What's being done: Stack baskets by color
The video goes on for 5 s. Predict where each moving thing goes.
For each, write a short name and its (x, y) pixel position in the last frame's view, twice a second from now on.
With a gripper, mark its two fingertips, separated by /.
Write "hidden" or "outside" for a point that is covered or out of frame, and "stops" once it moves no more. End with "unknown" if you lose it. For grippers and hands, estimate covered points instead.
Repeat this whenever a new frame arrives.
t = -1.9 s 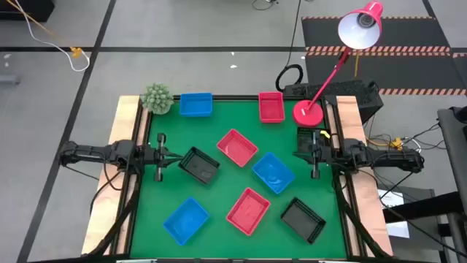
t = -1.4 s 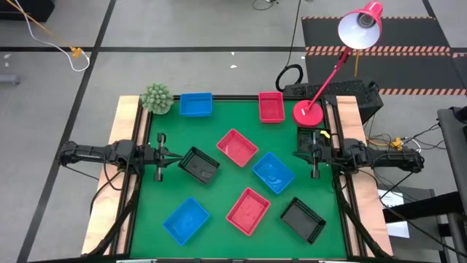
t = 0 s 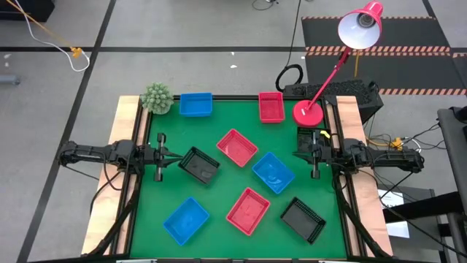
robot's left gripper: (182, 158)/(182, 160) (182, 158)/(182, 160) (182, 158)/(182, 160) (182, 158)/(182, 160) (182, 158)/(182, 160) (182, 158)/(182, 160) (182, 158)/(182, 160) (182, 158)/(182, 160) (182, 157)/(182, 159) (178, 152)/(178, 154) (175, 140)/(175, 141)
robot's right gripper: (292, 156)/(292, 155) (292, 156)/(292, 156) (292, 156)/(292, 155) (292, 157)/(292, 157) (296, 151)/(296, 151) (297, 139)/(297, 139) (298, 129)/(298, 129) (291, 126)/(291, 126) (289, 127)/(289, 127) stops

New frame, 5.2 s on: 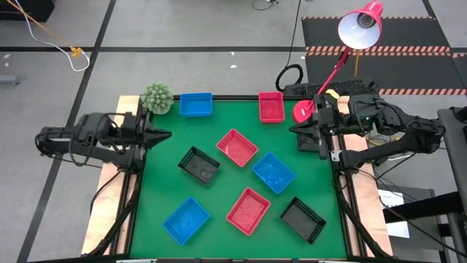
robot's left gripper: (173, 133)/(173, 135) (181, 127)/(181, 128) (197, 128)/(197, 130) (206, 134)/(206, 135) (202, 148)/(202, 149) (200, 152)/(200, 153) (201, 149)/(201, 151) (222, 156)/(222, 158) (234, 159)/(235, 161) (235, 157)/(235, 159) (235, 155)/(235, 157)
robot's right gripper: (289, 130)/(289, 130) (289, 130)/(289, 130) (288, 130)/(288, 130) (284, 154)/(284, 154) (296, 201)/(296, 201) (314, 215)/(314, 215) (313, 213)/(314, 207) (309, 215)/(309, 206) (304, 206)/(305, 205) (301, 209)/(302, 202) (300, 210)/(300, 207)

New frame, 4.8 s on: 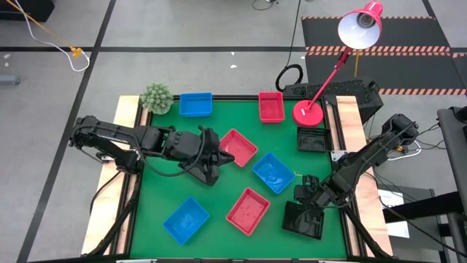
black plastic basket: (303, 220) (303, 221) (296, 211) (301, 188) (307, 165) (315, 147) (317, 137) stops
robot's left gripper: (235, 157)/(235, 159) (235, 155)/(235, 156) (235, 154)/(236, 155) (235, 155)/(235, 156) (230, 164)/(231, 166) (226, 161)/(226, 162) (223, 156)/(224, 158) (224, 149)/(225, 151) (224, 148)/(225, 149) stops
robot's right gripper: (301, 209)/(301, 203) (300, 209)/(300, 208) (294, 197)/(294, 196) (296, 173)/(296, 173) (303, 154)/(303, 154) (310, 135)/(310, 134) (315, 125)/(315, 125) (313, 126)/(313, 125) (312, 129)/(312, 129) (311, 126)/(311, 126) (311, 125)/(311, 125)

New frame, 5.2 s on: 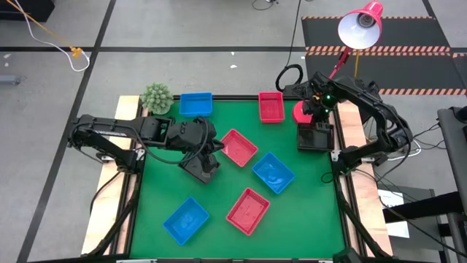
robot's right gripper: (310, 126)/(310, 126) (310, 127)/(310, 125) (311, 128)/(311, 124) (311, 125)/(311, 125) (309, 124)/(309, 123) (310, 123)/(311, 118) (302, 122)/(302, 119) (288, 133)/(288, 133) (293, 141)/(293, 141) (296, 141)/(296, 141) (304, 138)/(304, 138)

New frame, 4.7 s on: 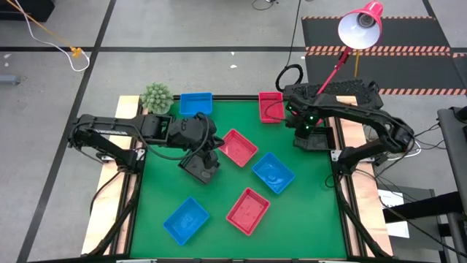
robot's left gripper: (224, 142)/(225, 143) (225, 143)/(225, 144) (225, 145)/(225, 147) (225, 145)/(225, 147) (218, 144)/(219, 145) (211, 140)/(212, 141) (211, 145)/(214, 147) (221, 147)/(228, 150) (222, 142)/(230, 142) (218, 129)/(225, 132) (222, 134)/(228, 137)
robot's right gripper: (297, 139)/(297, 139) (304, 141)/(304, 141) (300, 142)/(300, 142) (300, 143)/(300, 143) (310, 142)/(310, 142) (300, 126)/(300, 126) (293, 123)/(293, 123) (290, 126)/(290, 126) (289, 125)/(289, 125) (284, 120)/(284, 120) (283, 117)/(283, 117)

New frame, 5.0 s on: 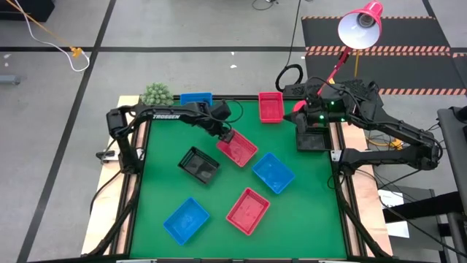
pink plastic basket: (237, 148) (236, 148) (233, 134) (231, 121) (233, 118) (236, 116) (239, 117) (254, 110) (263, 97) (267, 95) (269, 100)
robot's left gripper: (222, 134)/(228, 137) (225, 137)/(227, 139) (223, 122)/(224, 122) (223, 106)/(223, 106) (224, 105)/(224, 105) (224, 103)/(225, 104) (227, 98)/(232, 103) (220, 84)/(228, 91) (220, 85)/(226, 92) (220, 89)/(226, 96) (221, 96)/(227, 103)
robot's right gripper: (283, 117)/(283, 117) (281, 110)/(281, 110) (272, 112)/(272, 112) (247, 122)/(250, 119) (245, 113)/(249, 107) (247, 108)/(247, 108) (250, 110)/(250, 110) (266, 105)/(266, 105) (278, 90)/(278, 90) (278, 96)/(278, 96) (279, 100)/(279, 100)

